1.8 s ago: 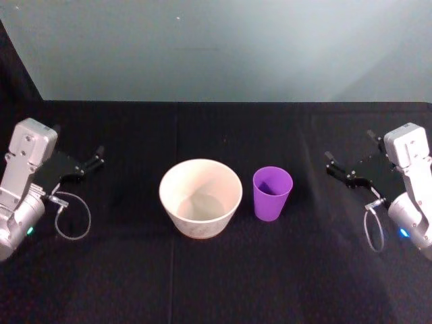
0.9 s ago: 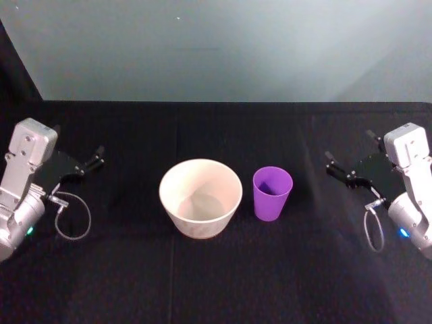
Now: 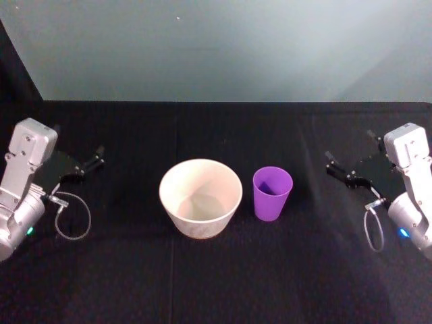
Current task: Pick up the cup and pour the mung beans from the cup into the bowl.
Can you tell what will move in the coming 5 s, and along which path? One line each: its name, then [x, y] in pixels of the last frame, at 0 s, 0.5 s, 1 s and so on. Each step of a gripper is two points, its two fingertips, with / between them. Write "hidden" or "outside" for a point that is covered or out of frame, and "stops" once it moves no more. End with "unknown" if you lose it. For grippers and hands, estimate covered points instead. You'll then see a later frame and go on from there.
purple plastic cup: [271, 193] [271, 193] [271, 193] [271, 193] [271, 193] [271, 193] [271, 193] [272, 191] [277, 177] [285, 152] [284, 152]
robot's right gripper: [329, 157]/[367, 136] [328, 161]/[366, 139] [314, 196]/[349, 169] [285, 214]/[317, 187] [261, 210]/[293, 186] [251, 203]/[283, 180] [248, 199]/[281, 178] [250, 196]/[277, 178] [255, 178]/[280, 162] [262, 153]/[288, 137] [262, 154]/[288, 137]

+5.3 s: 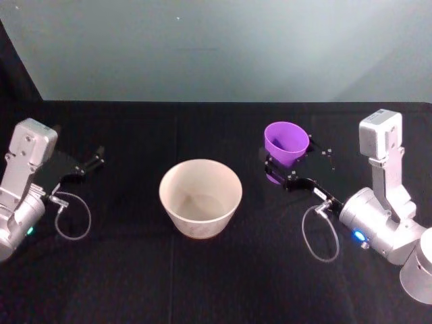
purple plastic cup: [284, 152] [284, 152] [284, 152] [284, 152] [284, 152] [284, 152] [284, 152] [284, 152] [282, 151] [269, 149] [250, 148]
robot's right gripper: [262, 154]/[288, 137] [262, 154]/[288, 137] [262, 154]/[288, 137] [262, 154]/[288, 137] [262, 154]/[288, 137] [262, 154]/[288, 137] [262, 154]/[288, 137] [262, 154]/[288, 137] [262, 154]/[288, 137] [249, 160]/[273, 135] [236, 163]/[253, 132]

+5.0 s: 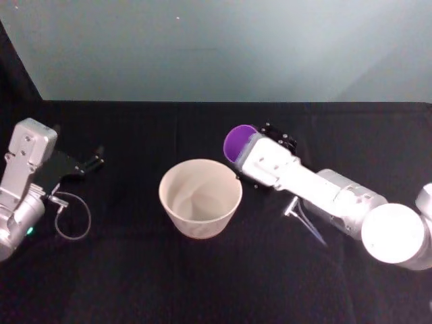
purple plastic cup: [250, 148] [242, 154] [234, 159] [228, 162] [226, 163] [224, 164] stops
green mung beans: hidden hidden hidden hidden [215, 175] [213, 176] [210, 178] [208, 181] [206, 184] [204, 187] [203, 192]
robot's right gripper: [236, 163]/[253, 132] [229, 167]/[237, 134] [224, 173]/[224, 141] [222, 176]/[218, 144] [220, 177]/[213, 146] [220, 177]/[212, 147] [218, 178]/[210, 148] stops

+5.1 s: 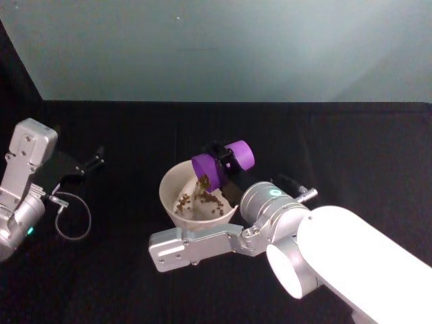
green mung beans: [203, 192] [201, 197] [201, 200] [200, 201] [200, 203] stops
robot's right gripper: [218, 178]/[208, 149] [219, 179]/[208, 151] [219, 180]/[208, 152] [219, 181]/[207, 153] [218, 181]/[206, 153] [217, 181]/[204, 153] [217, 179]/[203, 153] [219, 176]/[202, 152] [220, 175]/[200, 152] [222, 172]/[198, 154] [223, 170]/[196, 155]

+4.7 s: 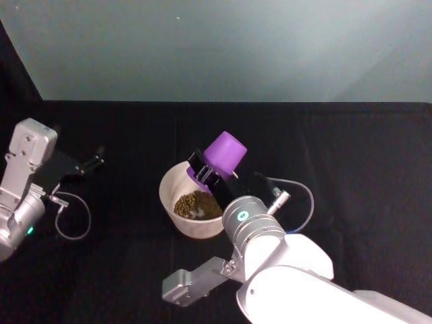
purple plastic cup: [217, 162] [226, 156] [258, 146] [278, 145] [284, 156] [280, 165] [274, 169] [273, 175] [274, 180] stops
robot's right gripper: [223, 170]/[196, 154] [225, 167]/[203, 147] [249, 157]/[255, 126] [263, 153]/[288, 129] [270, 160]/[298, 146] [257, 166]/[283, 153] [254, 169]/[278, 156] [252, 176]/[276, 162] [254, 181]/[279, 167] [255, 165]/[291, 144] [300, 136]/[340, 117]

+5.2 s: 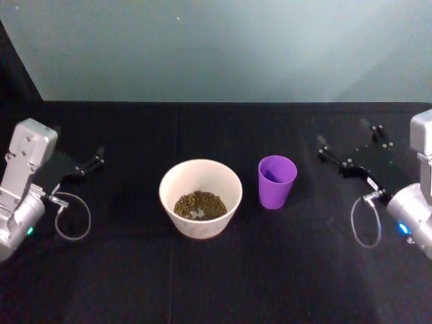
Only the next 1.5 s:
robot's right gripper: [319, 143]/[360, 126] [326, 176]/[364, 163] stops

